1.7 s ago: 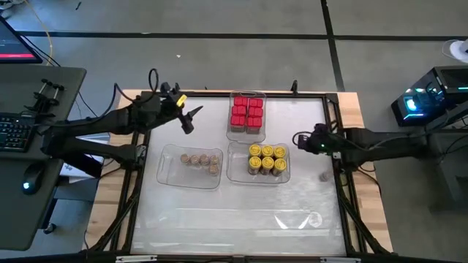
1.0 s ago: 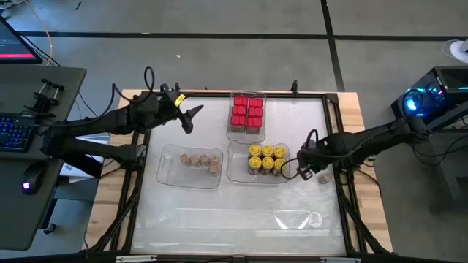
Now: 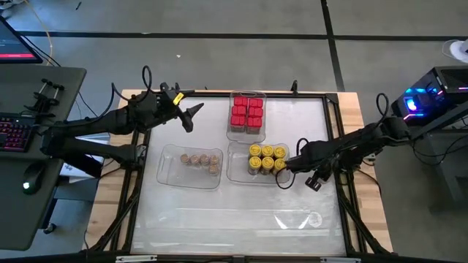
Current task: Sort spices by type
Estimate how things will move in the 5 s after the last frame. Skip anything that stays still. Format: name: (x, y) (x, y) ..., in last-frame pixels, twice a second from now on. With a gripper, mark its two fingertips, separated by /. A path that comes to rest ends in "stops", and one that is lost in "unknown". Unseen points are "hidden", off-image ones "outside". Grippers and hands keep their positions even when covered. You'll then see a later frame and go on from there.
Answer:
robot's left gripper: (195, 91)/(203, 103) (195, 91)/(203, 103) (195, 95)/(203, 106) (195, 94)/(202, 107) (195, 99)/(202, 111) (204, 145)/(205, 158) (216, 203)/(210, 217) (223, 197)/(214, 208) (222, 199)/(211, 205) (223, 198)/(211, 203) (222, 199)/(214, 202)
robot's right gripper: (329, 177)/(329, 177) (330, 178)/(330, 178) (311, 207)/(311, 207) (287, 223)/(287, 223) (231, 211)/(231, 211) (239, 216)/(239, 216) (255, 221)/(255, 221) (253, 219)/(253, 219) (252, 218)/(252, 218) stops

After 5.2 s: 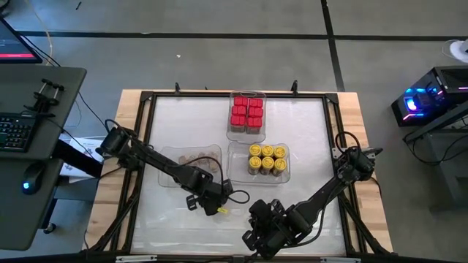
robot's left gripper: (220, 200)/(214, 203) (207, 185)/(202, 191) (193, 165)/(193, 171) (201, 163)/(200, 170) (203, 161)/(203, 171) (203, 161)/(201, 171) (203, 159)/(202, 170) (203, 159)/(201, 171) (202, 158)/(200, 170) (187, 142)/(188, 156) (173, 133)/(173, 145)
robot's right gripper: (249, 221)/(249, 221) (251, 214)/(251, 214) (246, 204)/(246, 204) (244, 203)/(244, 203) (244, 203)/(244, 203) (244, 204)/(244, 204) (243, 204)/(243, 204) (242, 205)/(242, 205) (249, 199)/(249, 199) (275, 189)/(275, 189) (275, 175)/(275, 175)

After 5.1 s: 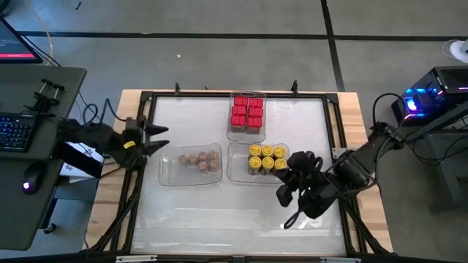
robot's left gripper: (170, 130)/(170, 142) (169, 129)/(169, 141) (180, 138)/(177, 148) (180, 130)/(182, 138) (180, 130)/(182, 138) (180, 130)/(182, 138) (180, 130)/(182, 139) (181, 131)/(183, 139) (180, 127)/(182, 135) (178, 123)/(181, 130) (178, 123)/(181, 130)
robot's right gripper: (274, 172)/(274, 172) (272, 164)/(272, 164) (289, 151)/(289, 151) (314, 136)/(314, 136) (288, 162)/(288, 162) (289, 152)/(289, 152) (288, 161)/(288, 161) (291, 159)/(291, 159) (298, 133)/(298, 133) stops

